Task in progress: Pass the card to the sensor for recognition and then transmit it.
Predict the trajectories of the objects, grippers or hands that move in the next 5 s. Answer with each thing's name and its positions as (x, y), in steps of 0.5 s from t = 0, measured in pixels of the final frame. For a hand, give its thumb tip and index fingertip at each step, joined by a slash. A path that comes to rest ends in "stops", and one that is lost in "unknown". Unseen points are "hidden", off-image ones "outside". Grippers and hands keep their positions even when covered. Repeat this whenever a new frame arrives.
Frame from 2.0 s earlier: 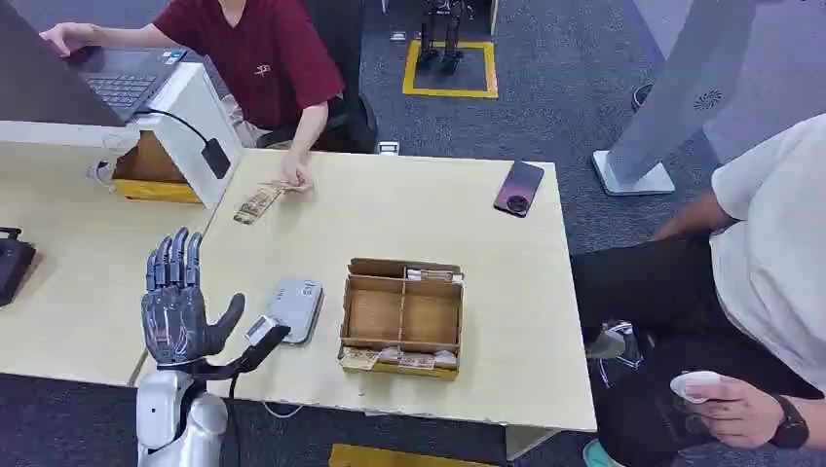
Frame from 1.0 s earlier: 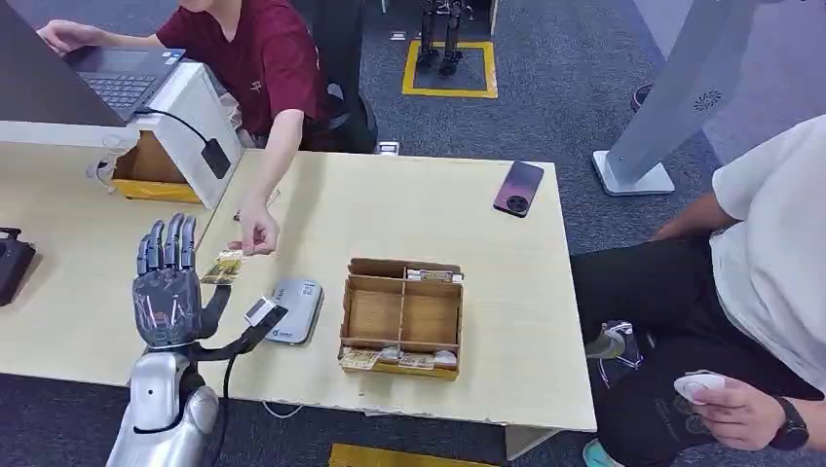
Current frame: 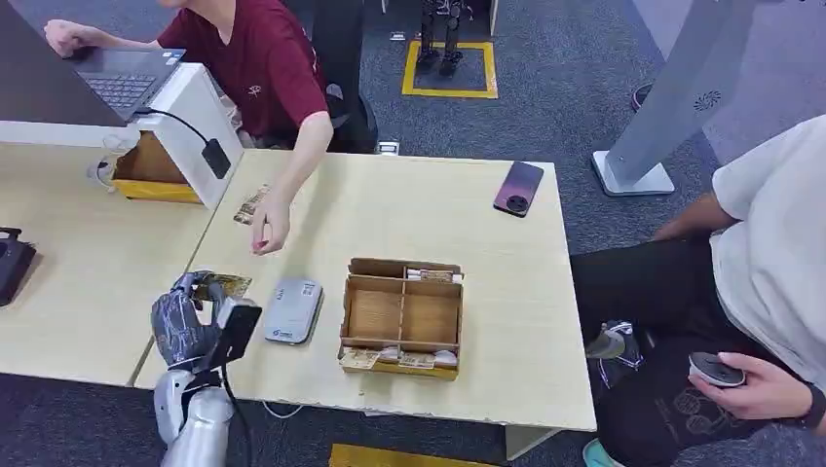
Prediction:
yellow card: (226, 286) (298, 293) (298, 293) (288, 293) (288, 299) (289, 305) (289, 307) (283, 274) (260, 229) (253, 216) (258, 209)
beige patterned card: (254, 208) (254, 208) (252, 204) (256, 200) hidden hidden hidden (272, 199) stops
white handheld controller: (718, 373) (706, 375) (712, 396) (710, 404) (694, 406) (689, 411) (719, 391) (721, 376) (673, 367) (657, 362) (676, 360)
robot hand: (214, 284)/(210, 276) (288, 289)/(281, 284) (287, 289)/(280, 285) (278, 288)/(272, 285) (278, 292)/(273, 289) (281, 296)/(274, 287) (281, 298)/(274, 285) (271, 270)/(265, 261) (247, 226)/(241, 219) (243, 215)/(236, 206) (257, 217)/(234, 198)
human hand on the left: (70, 54)/(49, 41) (132, 6)/(119, 10) outside outside (181, 4)/(168, 0) (180, 7)/(166, 0) outside outside outside outside outside
middle human hand: (259, 237)/(256, 250) (272, 184)/(283, 208) (255, 185)/(254, 208) (247, 186)/(243, 208) (249, 187)/(251, 208) (251, 189)/(253, 209) (256, 190)/(255, 204) (258, 190)/(261, 205) (269, 179)/(275, 192) (255, 191)/(264, 206) (260, 197)/(267, 211)
human hand on the right: (720, 355)/(690, 378) (706, 361)/(676, 382) (715, 381)/(685, 403) (713, 389)/(683, 412) (691, 390)/(667, 414) (684, 393)/(663, 418) (722, 377)/(692, 396) (725, 361)/(694, 381) (668, 351)/(650, 375) (651, 350)/(635, 372) (678, 344)/(652, 367)

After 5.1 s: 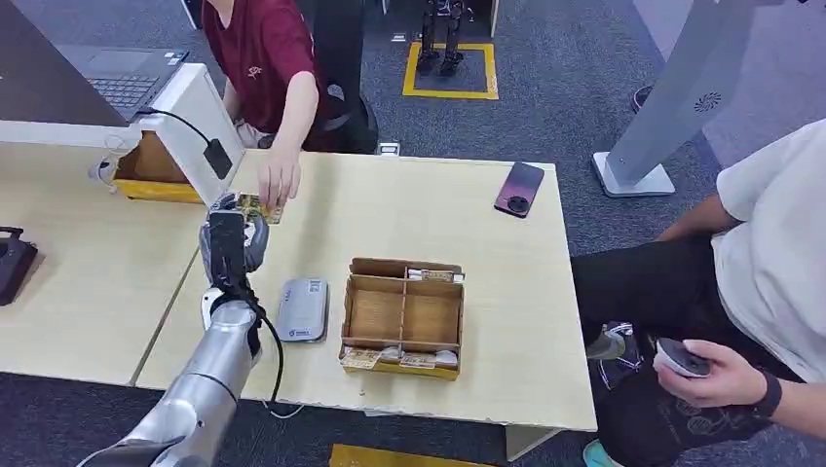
yellow card: (259, 208) (267, 205) (273, 202) (274, 199) stops
white handheld controller: (681, 360) hidden hidden (814, 357) (799, 350) (806, 356) (803, 354) (787, 344) (771, 335) (757, 331) (744, 332)
robot hand: (261, 218)/(234, 196) (268, 217)/(241, 183) (274, 232)/(241, 182) (281, 307)/(228, 228) (316, 337)/(270, 266) (330, 360)/(293, 285) (330, 372)/(296, 296) (339, 386)/(317, 314) (348, 400)/(337, 331) (357, 403)/(353, 335) (354, 385)/(343, 319)
human hand on the right: (685, 343)/(657, 366) outside outside (806, 350)/(795, 366) (777, 338)/(771, 359) (785, 344)/(777, 364) (783, 343)/(776, 364) (767, 333)/(761, 354) (751, 324)/(746, 344) (736, 319)/(732, 339) (725, 323)/(722, 341)

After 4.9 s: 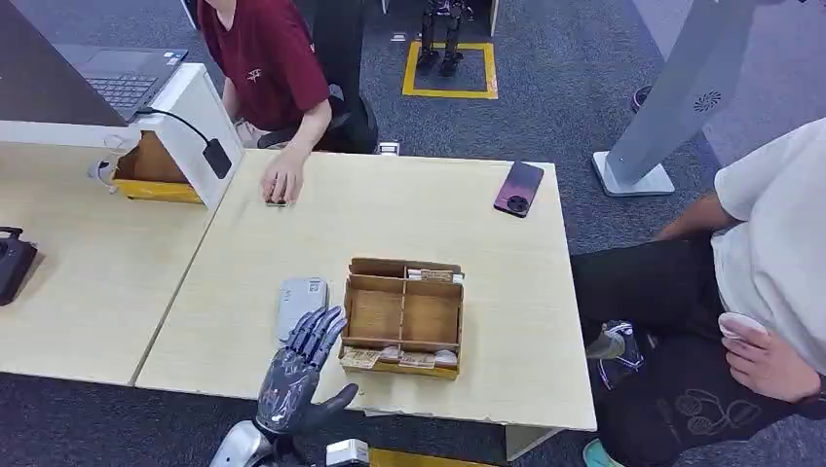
pale orange card: (360, 359) (360, 359) (360, 359) (360, 359) (360, 359) (360, 360) (359, 362) (357, 365) (353, 348) (330, 296) (294, 219)
white handheld controller: (745, 332) (742, 333) (741, 329) (738, 328) (737, 328) (737, 328) (737, 329) (769, 319) (786, 315) (756, 315) (696, 318)
robot hand: (355, 386)/(345, 320) (350, 381)/(338, 316) (348, 381)/(338, 316) (350, 382)/(338, 316) (351, 386)/(341, 320) (345, 380)/(343, 336) (338, 374)/(346, 351) (338, 373)/(348, 359) (329, 345)/(348, 336) (312, 294)/(331, 287) (290, 227)/(304, 220)
human hand on the right: (725, 323)/(723, 341) (723, 324)/(721, 342) (720, 319)/(719, 338) (718, 319)/(718, 338) (716, 319)/(716, 338) (716, 321)/(717, 339) (716, 324)/(717, 339) (750, 312)/(745, 328) (764, 307)/(759, 321) (743, 303)/(730, 319) (698, 300)/(674, 320)

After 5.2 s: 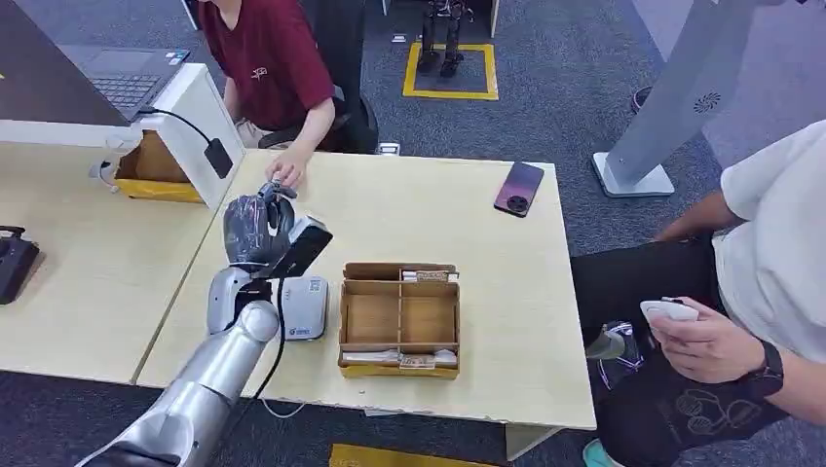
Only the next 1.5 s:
white handheld controller: (672, 319) (693, 370) (713, 421) (725, 452)
robot hand: (281, 200)/(293, 194) (276, 199)/(278, 188) (270, 198)/(262, 183) (267, 197)/(253, 179)
middle human hand: (268, 177)/(277, 184) (261, 182)/(274, 188) (255, 188)/(271, 192) (250, 191)/(268, 195)
human hand on the right: (680, 299)/(652, 320) (692, 347)/(677, 374) (704, 395)/(702, 427) (711, 423)/(718, 459)

